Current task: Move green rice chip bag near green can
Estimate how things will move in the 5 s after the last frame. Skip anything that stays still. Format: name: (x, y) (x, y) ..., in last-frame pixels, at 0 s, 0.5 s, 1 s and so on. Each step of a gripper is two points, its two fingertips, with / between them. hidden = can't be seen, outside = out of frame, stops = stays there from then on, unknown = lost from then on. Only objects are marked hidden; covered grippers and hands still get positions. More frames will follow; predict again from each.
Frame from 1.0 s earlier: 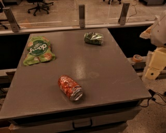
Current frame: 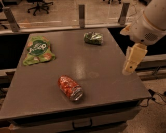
green rice chip bag: (39, 51) (39, 51) (39, 51) (39, 51) (39, 51) (39, 51) (39, 51) (37, 51) (35, 51) (34, 50) (38, 50)
robot gripper: (127, 74)/(124, 72) (107, 71)/(104, 69) (87, 67)/(85, 65) (69, 64)/(67, 62) (57, 63)/(55, 60) (47, 61)/(45, 59) (39, 62)/(38, 60) (34, 60)/(35, 58) (33, 55)/(34, 56) (35, 53)/(35, 54) (40, 53)/(40, 54)

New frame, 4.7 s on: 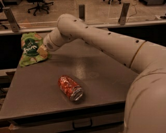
green rice chip bag: (34, 50) (40, 51) (53, 51) (68, 51) (80, 53) (90, 57) (99, 58) (109, 55) (111, 56) (110, 58) (110, 58)
robot gripper: (36, 53)/(36, 54) (42, 53)/(43, 54) (55, 51)/(55, 52) (69, 50)/(69, 51) (81, 52)/(81, 53) (91, 57)/(92, 57) (101, 59)/(101, 60) (110, 55)/(111, 55) (111, 58)/(112, 56) (110, 63)/(110, 59) (113, 65)/(111, 62)

